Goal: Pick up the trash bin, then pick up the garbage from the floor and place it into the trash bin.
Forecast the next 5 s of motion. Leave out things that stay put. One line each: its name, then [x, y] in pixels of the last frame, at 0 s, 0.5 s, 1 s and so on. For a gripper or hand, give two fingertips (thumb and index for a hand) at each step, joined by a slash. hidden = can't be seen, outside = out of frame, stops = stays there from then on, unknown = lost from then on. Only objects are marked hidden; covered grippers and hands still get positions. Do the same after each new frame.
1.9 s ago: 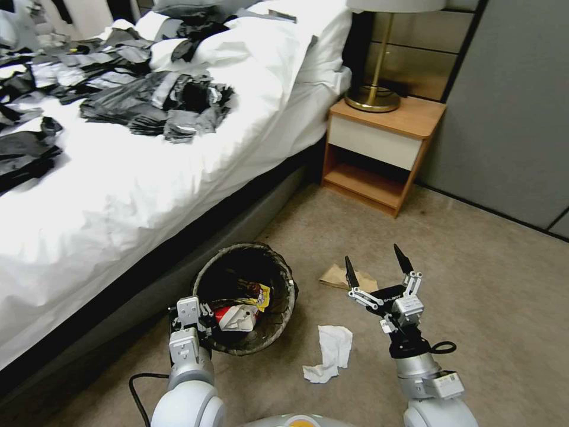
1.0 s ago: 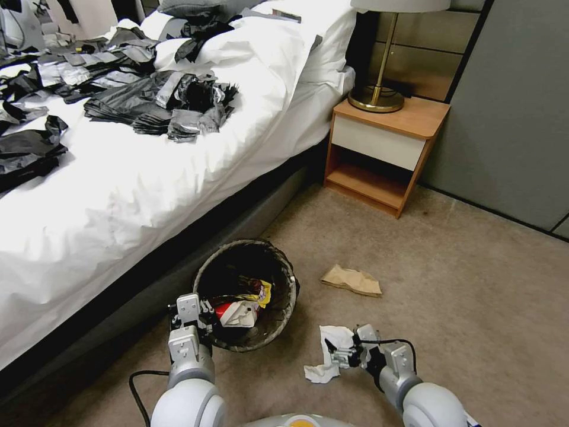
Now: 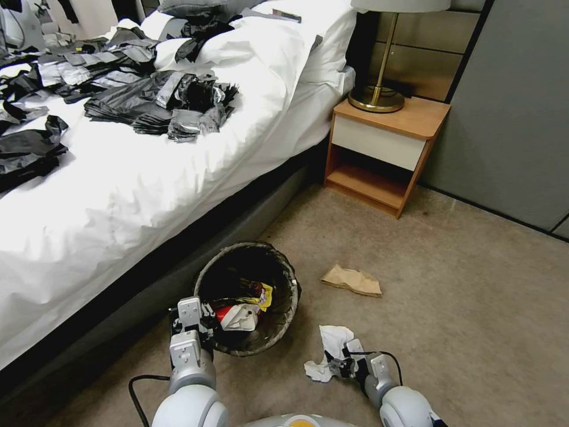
white tissue: [330, 354] [328, 348] [335, 328] [338, 252] [284, 224] [266, 264] [261, 286] [265, 297] [269, 308] [265, 311] [263, 310]
robot's right gripper: [347, 344]/[326, 352] [339, 345]/[334, 347] [341, 336]/[341, 336] [354, 232]/[354, 232] [289, 222]/[288, 222] [259, 275]/[258, 275] [275, 276]/[272, 277] [284, 271]/[264, 286] [288, 273]/[256, 299] [313, 232]/[270, 258] [414, 240]/[363, 245]

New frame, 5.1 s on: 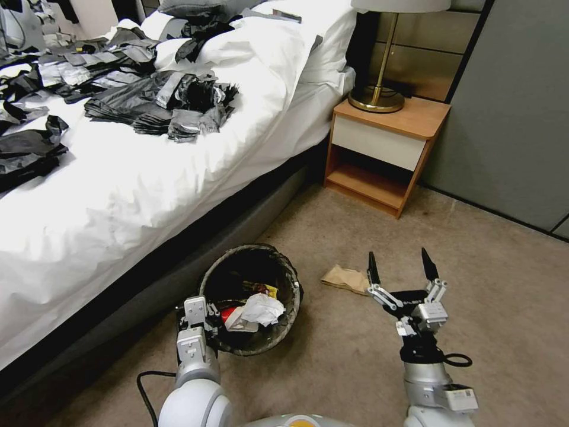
brown paper bag: [351, 281] [353, 289] [354, 296] [356, 302] [356, 302] [356, 302] [356, 302] [355, 302] [354, 308] [356, 307] [353, 284]
robot's right gripper: [421, 249]/[371, 252] [425, 259]/[377, 261] [425, 256]/[377, 258] [429, 245]/[379, 250] [388, 243]/[355, 265] [361, 255]/[342, 281] [357, 270]/[343, 296] [356, 282]/[339, 306] [353, 301]/[340, 315] [349, 302]/[345, 305] [346, 277]/[346, 277]

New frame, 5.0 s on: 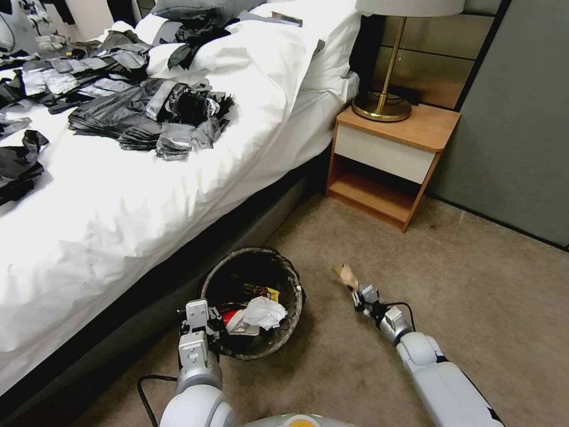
trash bin with black liner: [252, 303] [254, 304] [255, 306] [259, 307] [263, 310] [269, 312] [262, 314] [256, 315] [256, 319] [256, 322] [257, 325]
white tissue: [265, 312] [265, 314] [266, 316] [266, 319] [265, 323] [274, 320] [268, 323] [263, 326] [262, 329] [263, 333] [264, 337]
brown paper bag: [353, 284] [313, 296] [273, 309] [267, 305] [262, 292] [262, 295] [257, 297] [251, 299] [250, 303] [251, 306] [252, 309]
robot's left gripper: [204, 295]/[204, 295] [206, 298]/[206, 298] [208, 298]/[208, 298] [211, 297]/[211, 297] [212, 299]/[213, 299] [218, 301]/[218, 301] [215, 300]/[216, 300] [208, 304]/[208, 304] [204, 305]/[204, 305] [204, 309]/[204, 309] [206, 314]/[206, 314]
robot's right gripper: [346, 277]/[346, 277] [325, 215]/[325, 215] [250, 299]/[250, 299] [262, 304]/[261, 304] [270, 284]/[256, 301] [280, 282]/[253, 315] [285, 272]/[257, 306] [366, 224]/[320, 241] [379, 243]/[336, 255] [380, 238]/[337, 249] [374, 237]/[331, 250]

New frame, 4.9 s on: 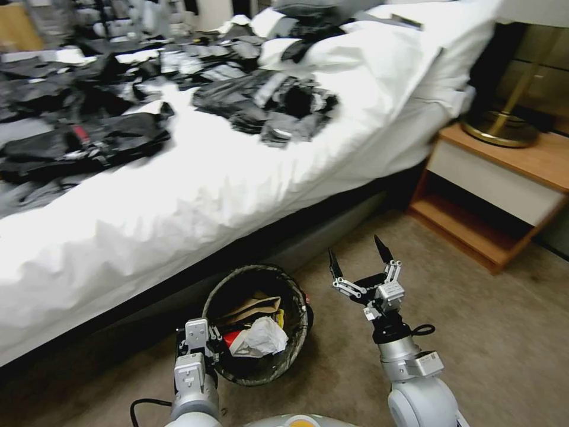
crushed red paper cup: [293, 294] [331, 304] [355, 310] [357, 310] [357, 310] [357, 310] [358, 309] [359, 307] [361, 304] [358, 300] [321, 282]
human hand on the left: outside outside [94, 121]/[102, 130] [101, 120]/[111, 128] [102, 118]/[112, 125] [103, 116]/[113, 122] [105, 115]/[116, 122] [97, 120]/[110, 130] [88, 122]/[102, 131] [64, 117]/[75, 126] [37, 116]/[42, 127]
human hand on the right: outside outside [98, 120]/[106, 123] [110, 121]/[118, 124] [107, 116]/[116, 119] [112, 113]/[118, 117] [119, 116]/[125, 118] [123, 120]/[130, 122] [124, 120]/[132, 122] [129, 112]/[142, 112] [141, 109]/[160, 101]
robot's right gripper: [375, 238]/[332, 251] [370, 236]/[327, 250] [371, 234]/[328, 248] [397, 256]/[356, 264] [402, 290]/[364, 294] [397, 294]/[366, 294] [393, 299]/[363, 298] [382, 303]/[359, 304] [373, 302]/[367, 302] [369, 300]/[369, 300] [345, 281]/[345, 281]

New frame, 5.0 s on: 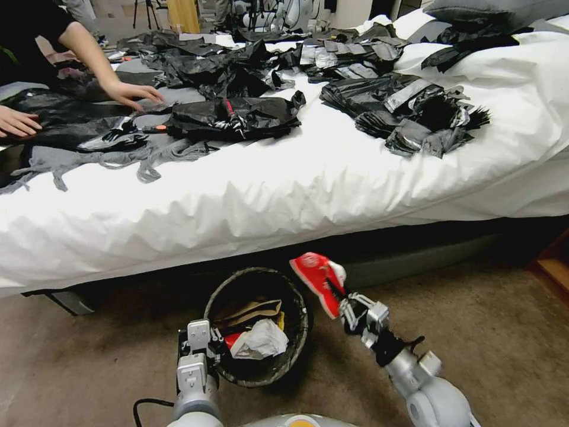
white tissue: [264, 339] [264, 339] [268, 342] [267, 342] [263, 342] [260, 343] [257, 344] [256, 344] stops
crushed red paper cup: [321, 282] [279, 300] [266, 295] [262, 310] [264, 330] [261, 329] [259, 329] stops
human hand on the left: [37, 116]/[42, 127] outside outside outside outside outside outside outside [42, 122]/[22, 138] [114, 104]/[98, 117] [201, 88]/[185, 98]
human hand on the right: [141, 109]/[160, 101] [12, 112]/[43, 118] [9, 107]/[27, 116] [30, 73]/[66, 78] [73, 71]/[87, 79] [71, 71]/[86, 80] [70, 69]/[84, 78] [81, 66]/[91, 75] [147, 55]/[157, 63] [225, 50]/[234, 56] [308, 50]/[315, 57]
robot's right gripper: [345, 281]/[345, 281] [296, 298]/[295, 298] [277, 293]/[277, 293] [274, 299]/[269, 305] [283, 295]/[261, 322] [297, 264]/[263, 300] [354, 273]/[312, 290] [359, 272]/[318, 288] [365, 266]/[323, 280] [374, 254]/[331, 268] [373, 251]/[331, 265]

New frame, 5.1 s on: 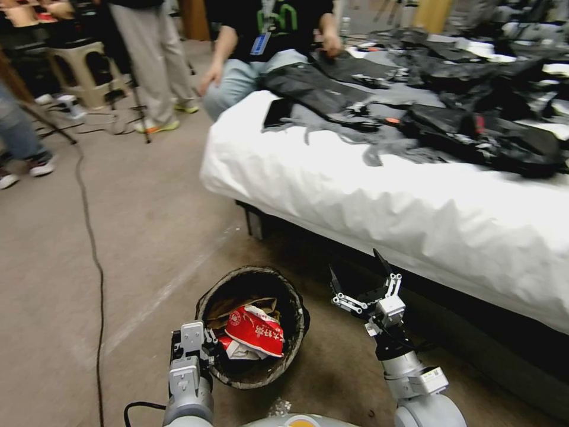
trash bin with black liner: [252, 327] [252, 327] [252, 326] [252, 324] [252, 323] [262, 329] [267, 328] stops
white tissue: [252, 345] [252, 345] [252, 343] [252, 342] [252, 341] [264, 354] [269, 353] [271, 349] stops
brown paper bag: [244, 311] [244, 311] [244, 310] [244, 308] [244, 307] [254, 318] [259, 321] stops
crushed red paper cup: [255, 330] [254, 330] [254, 328] [255, 326] [255, 326] [267, 334] [272, 334] [273, 330] stops
human hand on the left: [218, 85]/[202, 95] [294, 81]/[277, 89] [368, 80]/[349, 85] [407, 86]/[388, 92] [407, 87]/[388, 92] [408, 87]/[388, 92] [407, 87]/[387, 92] [406, 86]/[385, 91] [395, 81]/[381, 88] [383, 96]/[374, 102] [381, 72]/[373, 76]
human hand on the right: [325, 50]/[332, 57] [410, 52]/[419, 61] [505, 66]/[513, 76] outside [563, 69]/[566, 75] [562, 68]/[566, 75] [554, 68]/[560, 75] [544, 69]/[551, 75] [503, 73]/[502, 81] [460, 77]/[454, 90] [454, 59]/[449, 74]
robot's left gripper: [201, 316]/[201, 316] [201, 316]/[201, 316] [201, 314]/[201, 314] [201, 313]/[202, 313] [201, 313]/[202, 313] [208, 322]/[209, 322] [221, 323]/[222, 323] [220, 314]/[232, 311] [207, 295]/[239, 287] [185, 268]/[228, 263] [181, 274]/[227, 271]
robot's right gripper: [373, 251]/[331, 266] [372, 251]/[330, 266] [371, 249]/[329, 265] [376, 241]/[332, 255] [376, 240]/[332, 253] [373, 242]/[329, 256] [370, 245]/[326, 261] [364, 250]/[321, 268] [362, 250]/[319, 269] [378, 246]/[333, 257] [380, 245]/[335, 254]

